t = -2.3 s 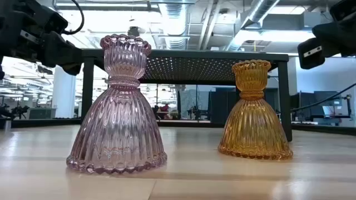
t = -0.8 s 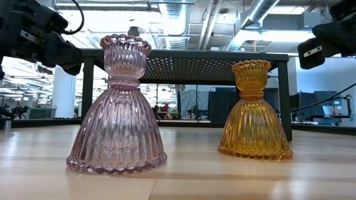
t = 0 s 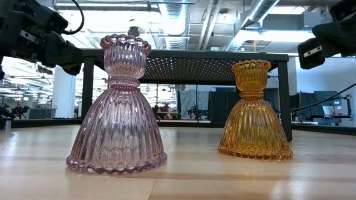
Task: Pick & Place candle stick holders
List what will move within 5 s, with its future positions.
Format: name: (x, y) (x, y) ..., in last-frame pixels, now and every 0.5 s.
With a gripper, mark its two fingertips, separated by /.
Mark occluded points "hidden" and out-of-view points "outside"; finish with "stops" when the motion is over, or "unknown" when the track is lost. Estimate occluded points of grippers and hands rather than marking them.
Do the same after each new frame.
robot's right gripper: (313, 32)/(313, 32) (313, 32)/(313, 32) (313, 32)/(313, 32) (313, 32)/(313, 32) (313, 32)/(313, 32) (313, 32)/(313, 32) (313, 32)/(313, 32) (313, 26)/(313, 26) stops

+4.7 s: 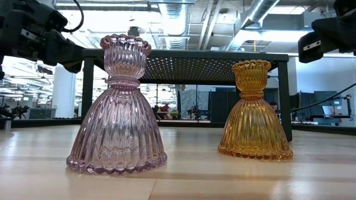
robot's left gripper: (93, 53)/(92, 53) (94, 52)/(94, 52) (100, 69)/(100, 69) (94, 72)/(94, 72) (93, 68)/(97, 68) (99, 77)/(106, 75) (104, 85)/(111, 83) (102, 84)/(110, 83) (111, 87)/(118, 86) (112, 89)/(116, 88) (114, 89)/(114, 89)
robot's right gripper: (313, 25)/(313, 25) (313, 24)/(313, 24) (298, 32)/(298, 32) (296, 34)/(296, 34) (296, 34)/(296, 34) (296, 34)/(296, 34) (296, 34)/(296, 34) (289, 38)/(289, 38) stops

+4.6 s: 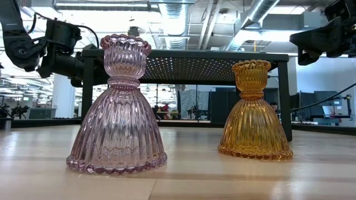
robot's left gripper: (113, 89)/(115, 88) (115, 89)/(115, 89) (120, 71)/(121, 71) (143, 34)/(144, 34) (154, 14)/(155, 14) (169, 22)/(169, 22) (169, 22)/(170, 22) (169, 22)/(170, 21) (169, 24)/(170, 21) (163, 23)/(167, 16) (146, 15)/(147, 6)

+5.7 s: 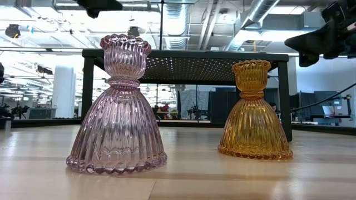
robot's left gripper: (119, 14)/(119, 14) (100, 35)/(100, 35) (94, 43)/(94, 43) stops
robot's right gripper: (285, 42)/(285, 42) (285, 42)/(285, 42) (278, 46)/(278, 46) (276, 61)/(276, 61) (268, 79)/(268, 79) (271, 83)/(272, 83) (268, 76)/(275, 80) (262, 78)/(270, 81) (258, 80)/(265, 83) (260, 82)/(262, 83) (252, 72)/(252, 72)

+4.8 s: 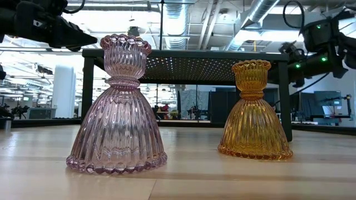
robot's left gripper: (96, 43)/(96, 43) (96, 43)/(96, 43) (96, 43)/(96, 43) (96, 43)/(96, 43) (96, 43)/(96, 43) (96, 43)/(96, 43) (96, 43)/(95, 43) (96, 43)/(96, 43) (96, 43)/(95, 43) (91, 30)/(91, 30) (92, 22)/(92, 22)
robot's right gripper: (258, 80)/(258, 80) (247, 44)/(247, 44) (228, 14)/(228, 14) (212, 11)/(212, 11) (206, 12)/(206, 12) (203, 17)/(203, 17) (206, 16)/(207, 20) outside/(236, 9) (277, 2)/(272, 12) (287, 1)/(284, 5) outside

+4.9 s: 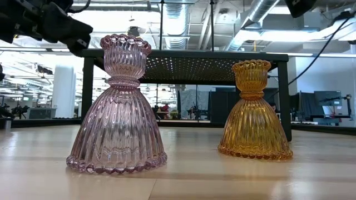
pink glass candlestick holder: (118, 107) (118, 107) (118, 107) (118, 107) (118, 107) (118, 107) (118, 107) (120, 107) (126, 106) (124, 106) (130, 106)
robot's left gripper: (91, 28)/(91, 27) outside outside outside outside (50, 5)/(47, 2) (89, 32)/(68, 11) outside (134, 32)/outside (170, 35)/outside (177, 42)/outside
robot's right gripper: outside (273, 16)/(273, 16) (267, 29)/(267, 29) stops

